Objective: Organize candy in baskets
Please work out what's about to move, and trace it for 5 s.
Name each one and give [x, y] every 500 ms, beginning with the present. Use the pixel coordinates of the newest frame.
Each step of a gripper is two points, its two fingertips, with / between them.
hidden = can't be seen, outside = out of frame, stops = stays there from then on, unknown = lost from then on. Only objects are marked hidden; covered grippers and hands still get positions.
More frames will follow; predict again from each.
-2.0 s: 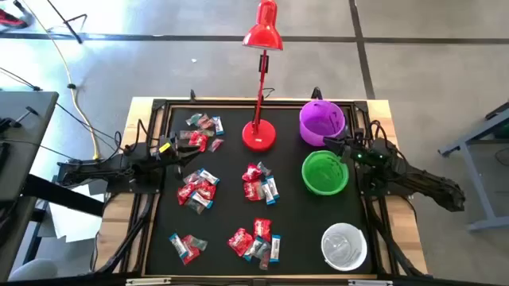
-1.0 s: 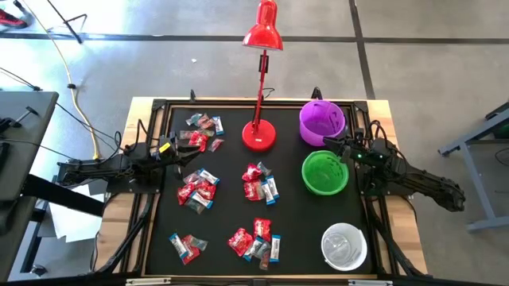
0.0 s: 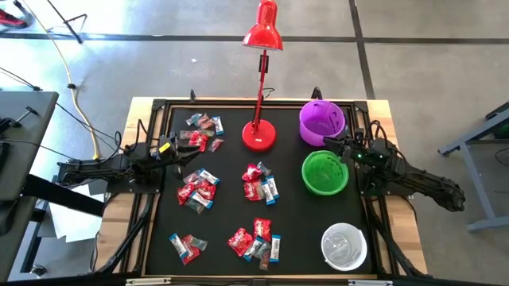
left gripper: [200, 148]/[200, 150] [200, 148]/[200, 150] [200, 148]/[200, 150] [200, 148]/[200, 150] [199, 147]/[200, 150] [198, 143]/[200, 149] [195, 140]/[196, 145] [197, 118]/[199, 124] [214, 116]/[215, 121] [220, 115]/[222, 119] [215, 109]/[216, 114]
right gripper: [324, 141]/[324, 138] [324, 141]/[324, 138] [324, 141]/[324, 138] [324, 141]/[324, 138] [324, 141]/[324, 138] [324, 141]/[324, 138] [324, 141]/[324, 138] [324, 141]/[324, 138] [325, 139]/[325, 137] [331, 135]/[331, 132] [333, 126]/[334, 123]

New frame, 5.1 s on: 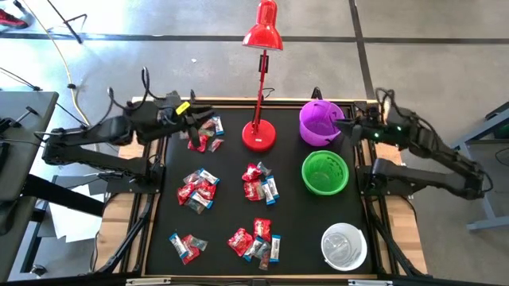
small red candy in clear wrapper: [216, 145] [216, 145] [216, 145] [216, 145] [216, 145] [216, 145] hidden hidden [261, 122] [268, 113] [273, 104]
left gripper: [213, 107]/[215, 113] [199, 124]/[199, 130] [202, 131]/[201, 137] [208, 135]/[206, 141] [212, 137]/[210, 144] [216, 139]/[212, 146] [218, 141]/[214, 148] [217, 143]/[216, 146] [247, 129]/[247, 133] [267, 115]/[268, 118] [274, 106]/[275, 108]
right gripper: [333, 124]/[334, 121] [325, 128]/[325, 125] [328, 131]/[328, 128] [331, 136]/[331, 132] [331, 138]/[331, 135] [331, 138]/[331, 134] [328, 133]/[328, 129] [327, 132]/[327, 128] [325, 128]/[325, 125] [313, 114]/[314, 109] [293, 104]/[296, 98]

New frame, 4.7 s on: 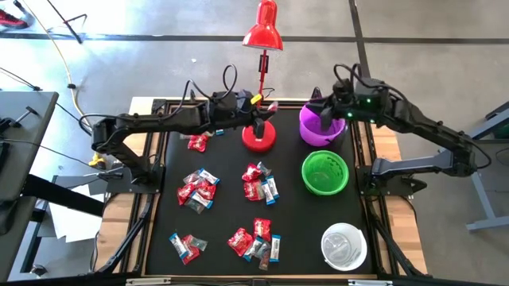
small red candy in clear wrapper: [272, 107] [274, 102] [274, 101] [274, 102] [281, 105] [298, 111] [316, 116] [319, 120] [313, 124] stops
left gripper: [273, 110]/[274, 112] [274, 104]/[275, 106] [275, 101]/[276, 104] [274, 101]/[277, 107] [270, 99]/[275, 108] [263, 95]/[268, 104] [256, 91]/[262, 101] [240, 102]/[243, 112] [217, 124]/[216, 133] stops
right gripper: [305, 106]/[308, 100] [285, 103]/[288, 96] [274, 101]/[277, 95] [272, 100]/[274, 96] [279, 102]/[280, 100] [297, 108]/[297, 106] [315, 114]/[314, 111] [319, 118]/[316, 114] [313, 120]/[308, 115] [310, 117]/[305, 112] [307, 114]/[303, 109]

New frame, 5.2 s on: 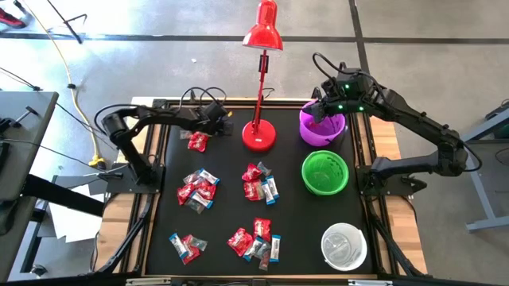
blue and white candy bar: hidden hidden [232, 126] [244, 109] [256, 95] [268, 97] [269, 99] [270, 101] [270, 102] [296, 117] [324, 153]
left gripper: [221, 123]/[216, 130] [219, 126]/[217, 130] [229, 128]/[229, 131] [244, 114]/[244, 117] [259, 103]/[260, 105] [274, 106]/[274, 108] [277, 109]/[277, 112] [276, 111]/[277, 114] [271, 108]/[276, 115] [257, 107]/[259, 115] [237, 95]/[241, 101]
right gripper: [307, 114]/[302, 109] [307, 114]/[302, 109] [307, 114]/[302, 109] [289, 106]/[289, 100] [274, 99]/[277, 93] [269, 97]/[273, 91] [268, 99]/[272, 94] [267, 99]/[269, 97] [268, 101]/[269, 98] [295, 112]/[296, 109] [320, 148]/[322, 145]

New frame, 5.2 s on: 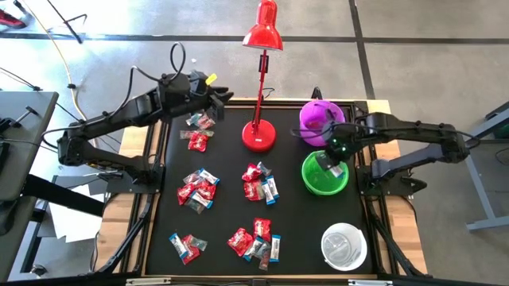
blue and white candy bar: [334, 168] [325, 174] [318, 179] stops
red candy packet: [198, 141] [198, 141] [198, 141] [198, 142] [199, 142] [201, 142] [203, 142] [205, 142] [208, 142] [210, 143] [213, 143]
left gripper: [228, 88]/[234, 94] [216, 108]/[217, 114] [205, 126]/[200, 133] [197, 139]/[191, 146] [199, 140]/[194, 148] [200, 139]/[195, 148] [201, 139]/[196, 148] [203, 139]/[198, 148] [205, 139]/[200, 148] [207, 140]/[203, 148] [210, 141]/[207, 149]
right gripper: [329, 164]/[332, 162] [321, 160]/[319, 155] [314, 155]/[308, 148] [312, 151]/[307, 144] stops

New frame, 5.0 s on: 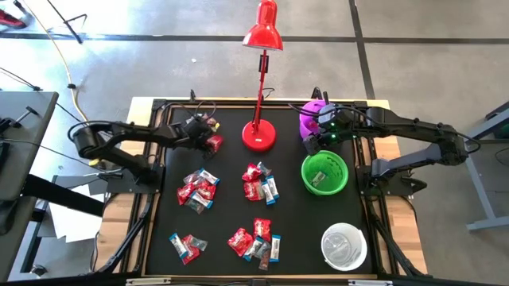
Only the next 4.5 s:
red candy packet: [213, 143] [215, 141] [217, 143] [220, 134] [228, 109] [241, 106] [253, 106] [254, 105] [259, 104] [281, 102]
left gripper: [210, 141]/[207, 149] [212, 141]/[210, 145] [214, 142]/[213, 145] [217, 135]/[217, 138] [227, 110]/[228, 114] [239, 106]/[240, 110] [250, 106]/[251, 109] [251, 105]/[252, 109] [247, 103]/[250, 110] [237, 103]/[241, 110]
right gripper: [310, 149]/[305, 142] [310, 149]/[305, 142] [310, 149]/[305, 142] [304, 144]/[299, 137] [276, 124]/[276, 119] [261, 115]/[263, 109] [254, 108]/[257, 102] [254, 105]/[255, 102] [259, 103]/[260, 100] [281, 101]/[282, 98]

